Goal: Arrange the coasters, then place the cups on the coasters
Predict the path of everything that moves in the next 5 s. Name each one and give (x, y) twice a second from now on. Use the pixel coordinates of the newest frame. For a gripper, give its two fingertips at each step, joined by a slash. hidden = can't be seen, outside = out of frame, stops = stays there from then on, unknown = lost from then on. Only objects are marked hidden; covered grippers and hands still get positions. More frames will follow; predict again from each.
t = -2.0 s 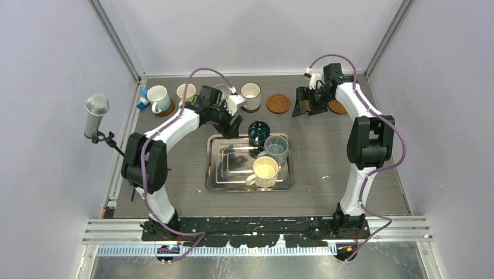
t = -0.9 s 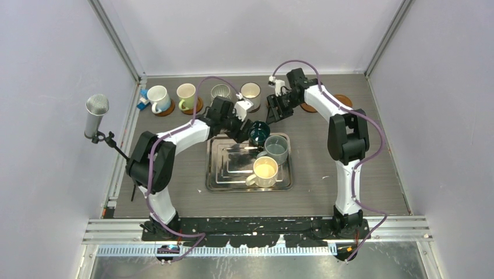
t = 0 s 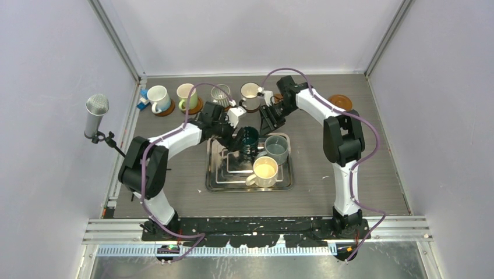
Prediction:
dark green mug: (248, 139) (250, 134) (250, 134) (249, 134) (248, 133) (249, 133) (250, 127) (258, 114) (278, 91) (277, 95) (279, 96)
robot's left gripper: (231, 137)/(242, 147) (224, 129)/(236, 138) (236, 135)/(252, 147) (232, 135)/(248, 145) (231, 137)/(243, 144) (236, 139)/(244, 145) (236, 141)/(239, 143) (246, 122)/(249, 124) (267, 98)/(270, 100) (268, 104)/(270, 105) (272, 103)/(275, 104)
robot's right gripper: (261, 136)/(266, 133) (263, 136)/(268, 133) (270, 127)/(278, 126) (278, 119)/(286, 119) (278, 119)/(286, 118) (279, 119)/(287, 118) (279, 118)/(288, 118) (282, 116)/(291, 116) (294, 109)/(305, 110) stops

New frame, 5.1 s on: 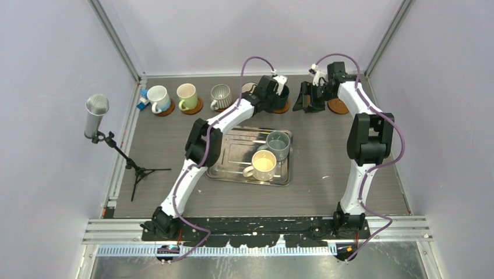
grey mug: (277, 145) (277, 145) (277, 145) (277, 145) (277, 145) (277, 145) (276, 145) (263, 136) (257, 136) (256, 135) (255, 130)
cream yellow mug: (262, 165) (262, 165) (262, 165) (262, 165) (262, 165) (262, 165) (262, 165) (262, 164) (262, 164) (265, 159) (266, 155)
robot's left gripper: (272, 105)/(275, 107) (273, 107)/(276, 108) (273, 104)/(281, 108) (274, 101)/(285, 106) (256, 94)/(271, 104) (226, 136)/(234, 149) (231, 138)/(237, 149) (232, 139)/(237, 147) (246, 143)/(247, 146) (250, 144)/(254, 150) (248, 136)/(255, 146)
robot's right gripper: (294, 110)/(305, 112) (296, 109)/(308, 111) (298, 109)/(309, 111) (298, 109)/(309, 111) (299, 115)/(310, 116) (294, 137)/(304, 135) (289, 153)/(296, 148) (275, 139)/(282, 136) (269, 131)/(276, 128) (265, 124)/(270, 122) (267, 125)/(277, 121)

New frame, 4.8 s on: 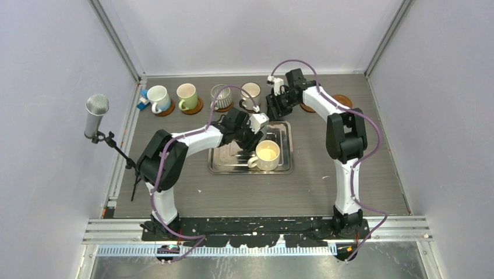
grey mug: (255, 133) (255, 128) (254, 129) (253, 129) (250, 129) (248, 129) (247, 127) (247, 124) (250, 120) (264, 115) (291, 100)
robot's left gripper: (252, 141)/(257, 148) (236, 125)/(247, 136) (215, 125)/(228, 133) (209, 125)/(224, 133) (206, 123)/(221, 131) (206, 124)/(221, 132) (205, 124)/(221, 132) (205, 122)/(221, 130) (205, 118)/(221, 126) (206, 115)/(223, 123) (208, 111)/(225, 119)
robot's right gripper: (266, 121)/(273, 118) (267, 127)/(277, 124) (256, 139)/(269, 134) (254, 143)/(262, 139) (255, 144)/(259, 142) (253, 141)/(261, 136) (253, 138)/(257, 136) (254, 131)/(257, 129) (259, 124)/(262, 122) (272, 124)/(275, 123) (303, 114)/(307, 114)

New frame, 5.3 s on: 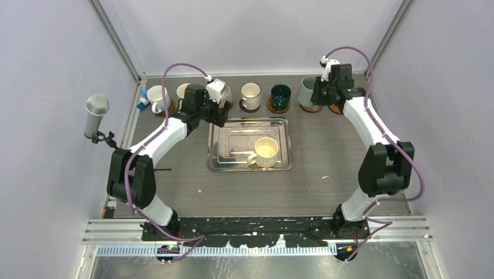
robot's left gripper: (209, 108)/(227, 117) (206, 105)/(226, 114) (205, 106)/(224, 116) (205, 108)/(224, 118) (205, 107)/(224, 117) (205, 107)/(224, 117) (205, 108)/(224, 118) (209, 111)/(226, 123) (224, 131)/(233, 149) (239, 148)/(244, 164) (241, 148)/(247, 162)
robot's right gripper: (313, 100)/(317, 100) (316, 100)/(320, 100) (315, 97)/(319, 97) (314, 101)/(318, 101) (313, 104)/(317, 104) (310, 106)/(318, 107) (306, 108)/(314, 109) (302, 108)/(311, 109) (300, 108)/(314, 107) (292, 143)/(301, 138) (283, 139)/(291, 135)

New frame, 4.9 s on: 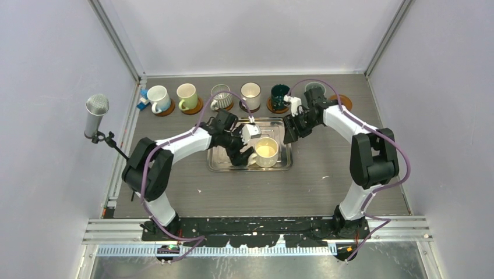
cream yellow mug: (265, 152) (268, 149) (268, 149) (267, 151) (267, 152) (269, 151) (267, 152) (266, 153) (266, 153) (275, 153) (277, 156)
robot's left gripper: (242, 148)/(247, 163) (237, 131)/(246, 143) (233, 143)/(236, 148) (245, 144)/(246, 146) (237, 153)/(238, 154) (250, 144)/(251, 145) (261, 133)/(262, 134) (264, 129)/(269, 132) (251, 132)/(254, 136) (276, 133)/(278, 138) (251, 117)/(260, 126)
robot's right gripper: (285, 142)/(292, 138) (282, 135)/(289, 131) (277, 134)/(283, 130) (275, 139)/(280, 135) (275, 142)/(281, 138) (275, 139)/(280, 135) (276, 144)/(282, 140) (276, 144)/(282, 139) (291, 133)/(298, 130) (299, 134)/(308, 129) (301, 135)/(303, 123)

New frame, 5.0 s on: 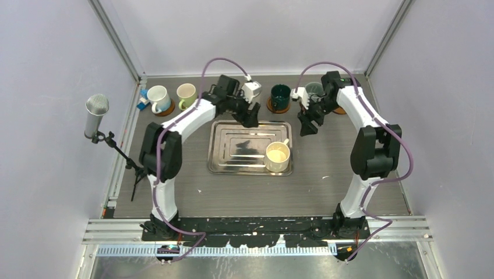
cream yellow mug: (277, 156) (277, 156) (277, 156) (277, 156) (272, 154) (272, 135) (294, 99) (344, 80) (347, 89) (342, 93) (339, 95)
robot's left gripper: (250, 117)/(260, 126) (234, 123)/(246, 131) (232, 122)/(244, 130) (229, 122)/(242, 130) (227, 122)/(240, 129) (224, 119)/(240, 128) (224, 112)/(240, 123) (222, 109)/(238, 120) (217, 106)/(235, 115) stops
robot's right gripper: (300, 135)/(303, 124) (289, 145)/(284, 132) (289, 149)/(280, 139) (286, 150)/(281, 145) (283, 148)/(281, 145) (282, 136)/(282, 132) (302, 113)/(305, 112) (348, 91)/(352, 92) (346, 103)/(350, 104) (339, 104)/(343, 105) (338, 108)/(342, 109)

